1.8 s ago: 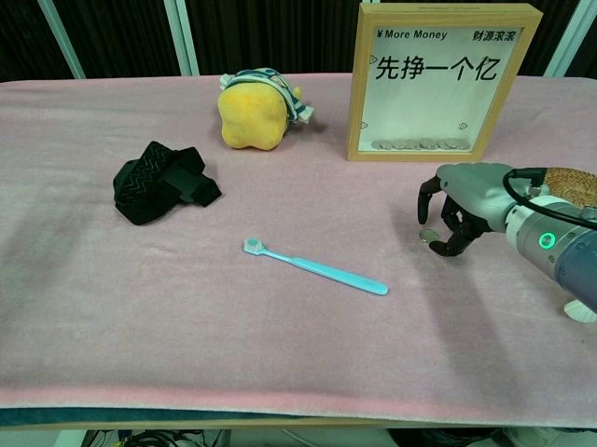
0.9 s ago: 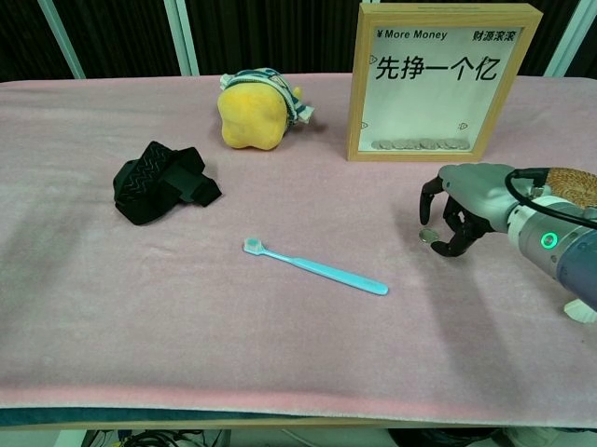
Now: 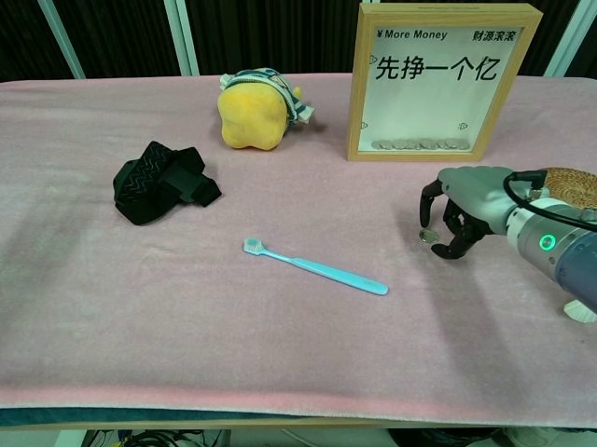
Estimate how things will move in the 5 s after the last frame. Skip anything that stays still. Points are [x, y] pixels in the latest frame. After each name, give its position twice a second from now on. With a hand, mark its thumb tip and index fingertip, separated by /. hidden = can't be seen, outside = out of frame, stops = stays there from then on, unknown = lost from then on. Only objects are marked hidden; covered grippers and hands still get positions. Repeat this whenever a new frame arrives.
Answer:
five-fingered robot hand: [434, 248]/[424, 224] [433, 249]/[423, 226] [433, 249]/[423, 227] [431, 246]/[424, 227] [433, 247]/[425, 229] [433, 247]/[425, 230] [429, 243]/[424, 231] [426, 239]/[423, 230] [427, 236]/[425, 228] stops

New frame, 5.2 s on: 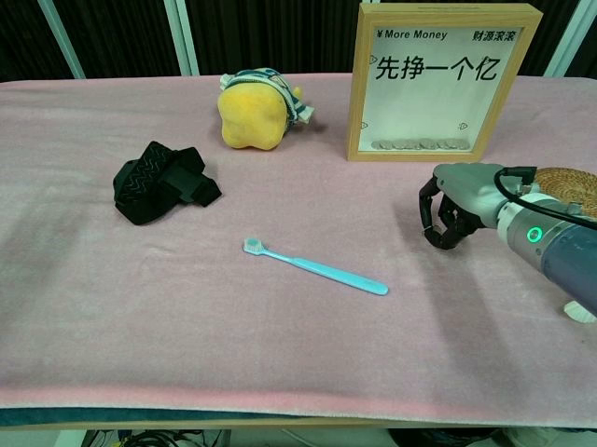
silver coin: [431, 230] [425, 206] [454, 120] [463, 43] [451, 3] hidden [446, 5] [446, 5] [427, 88] [415, 144] [415, 144]
five-fingered robot hand: [427, 233]/[427, 226] [421, 208]/[421, 201] [451, 115]/[453, 110] [459, 39]/[460, 33] [448, 0]/[449, 0] outside [441, 4]/[443, 0] [444, 1]/[442, 0] outside outside outside

